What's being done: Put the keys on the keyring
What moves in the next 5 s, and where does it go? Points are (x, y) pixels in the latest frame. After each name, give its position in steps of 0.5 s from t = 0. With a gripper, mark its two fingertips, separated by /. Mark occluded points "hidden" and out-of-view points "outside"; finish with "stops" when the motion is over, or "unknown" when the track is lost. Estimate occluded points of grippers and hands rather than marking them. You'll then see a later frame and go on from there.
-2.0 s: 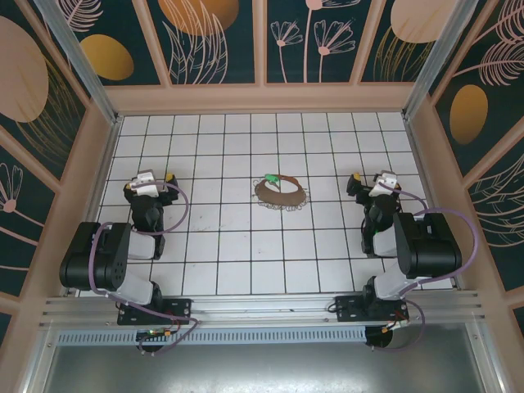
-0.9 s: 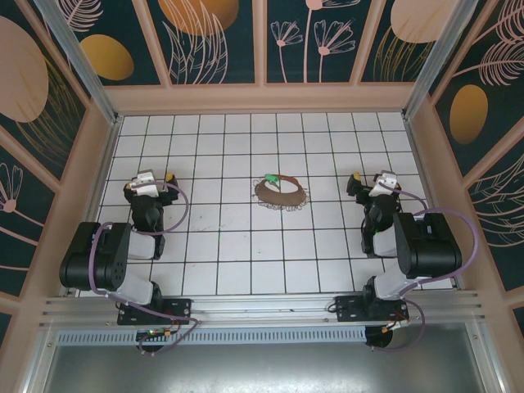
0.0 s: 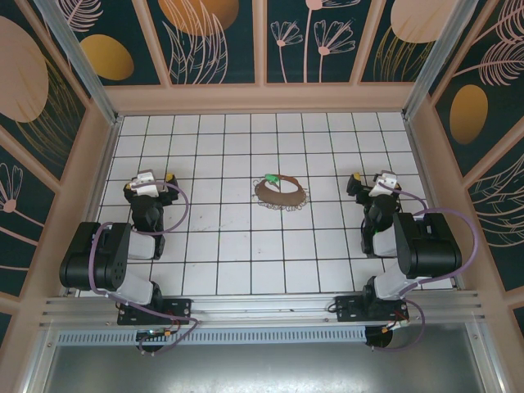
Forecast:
metal keyring plate with small rings: (280, 193) (280, 193) (280, 193) (280, 193) (280, 193) (280, 193) (273, 183) (273, 181) stops
key with green tag: (273, 180) (273, 180) (273, 180) (273, 180) (273, 180) hidden (259, 174) (255, 173) (255, 173) hidden hidden
robot's left gripper: (137, 180)/(166, 175) (135, 175)/(165, 169) (136, 162)/(164, 154) (178, 182)/(201, 177) (199, 197)/(222, 194) (201, 197)/(224, 195) (200, 195)/(223, 193) stops
robot's right gripper: (359, 174)/(387, 180) (360, 179)/(388, 185) (348, 143)/(378, 150) (278, 160)/(300, 153) (273, 177)/(286, 171) (273, 181)/(281, 178) (274, 177)/(275, 177) (267, 175)/(275, 171) (255, 168)/(266, 162) (249, 173)/(263, 164) (251, 171)/(261, 165)

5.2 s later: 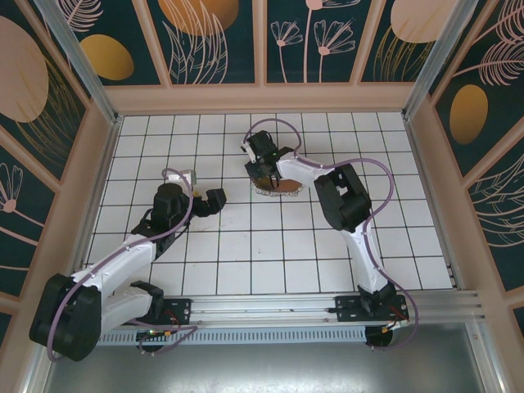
metal keyring plate with small rings: (278, 181) (275, 182) (275, 182) (275, 182) (275, 182) (275, 182) (272, 185) (264, 192) (257, 198) stops
robot's left gripper: (199, 193)/(222, 191) (198, 192)/(222, 190) (202, 195)/(226, 194) (213, 194)/(237, 195) (222, 192)/(246, 196) (221, 190)/(245, 194) (218, 188)/(243, 192) (217, 190)/(242, 194) stops
robot's right gripper: (253, 170)/(258, 167) (256, 167)/(256, 167) (261, 160)/(261, 160) (297, 146)/(297, 146) (297, 163)/(306, 161) (293, 172)/(302, 170) (286, 183)/(294, 181) (275, 199)/(283, 196) (283, 198)/(290, 195) (278, 202)/(284, 198) (279, 202)/(284, 198)

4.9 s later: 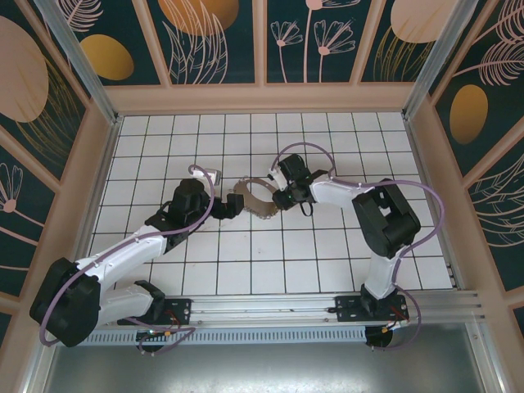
metal keyring plate with small rings: (257, 199) (258, 200) (259, 201) (259, 201) (259, 201) (259, 201) (259, 201) (259, 201) (259, 201) (259, 201) (263, 213)

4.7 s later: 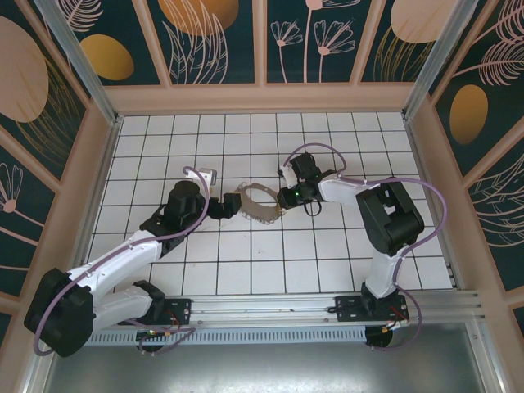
metal keyring plate with small rings: (259, 205) (265, 218) (267, 217) (267, 217) (267, 217) (260, 199) (245, 216) (252, 216) (257, 225) (264, 227) (265, 225)
robot's left gripper: (212, 190)/(238, 194) (212, 190)/(238, 194) (212, 190)/(237, 195) (212, 191)/(237, 196) (211, 190)/(237, 195) (210, 187)/(231, 192) (222, 190)/(230, 204) (239, 200)/(243, 216) (254, 205)/(258, 221) (256, 207)/(258, 215) (257, 209)/(259, 217)
robot's right gripper: (281, 202)/(283, 201) (282, 199)/(282, 199) (283, 199)/(283, 199) (282, 199)/(285, 198) (281, 199)/(281, 199) (256, 193)/(256, 193) (251, 197)/(251, 197) (258, 194)/(258, 194) (263, 202)/(263, 202) (262, 206)/(262, 206) (263, 207)/(263, 207)

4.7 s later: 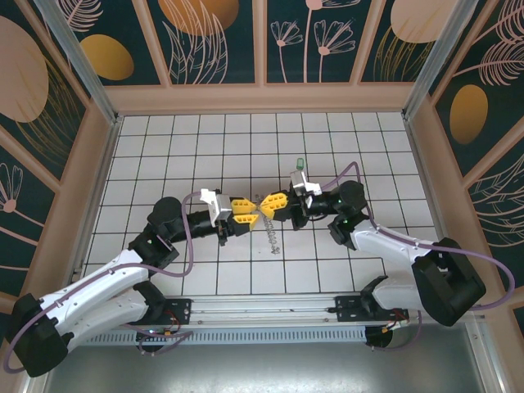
metal keyring plate with small rings: (267, 224) (264, 226) (260, 228) (262, 227) (266, 227) (266, 228) (257, 232) (264, 242) (266, 231) (264, 235) (262, 239)
robot's right gripper: (262, 207)/(262, 207) (264, 204)/(264, 204) (263, 205)/(263, 205) (263, 207)/(263, 207) (264, 209)/(264, 209) (264, 210)/(264, 210) (261, 216)/(261, 216) stops

